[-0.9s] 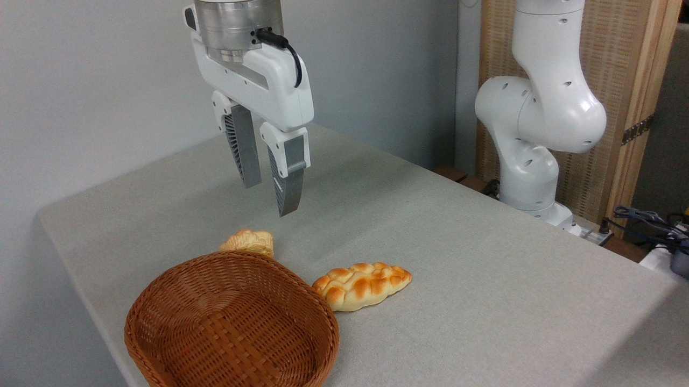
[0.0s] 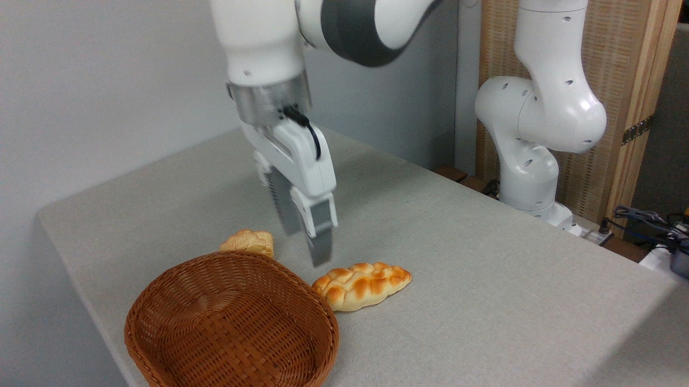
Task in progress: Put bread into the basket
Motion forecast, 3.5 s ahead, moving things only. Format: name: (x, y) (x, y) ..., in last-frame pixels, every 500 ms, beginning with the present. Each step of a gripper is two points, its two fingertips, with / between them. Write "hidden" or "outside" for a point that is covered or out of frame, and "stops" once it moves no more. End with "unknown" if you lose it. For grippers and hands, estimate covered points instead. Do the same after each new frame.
braided bread loaf: (358, 286) (358, 286) (356, 284) (323, 261) (289, 239) (265, 254) (247, 295) (229, 335)
robot gripper: (292, 232)/(322, 263) (351, 276)/(367, 301) (356, 287)/(371, 313) (324, 260)/(339, 281) (293, 233)/(307, 249) (262, 226)/(281, 244) (232, 232)/(259, 258) (202, 238)/(238, 271)

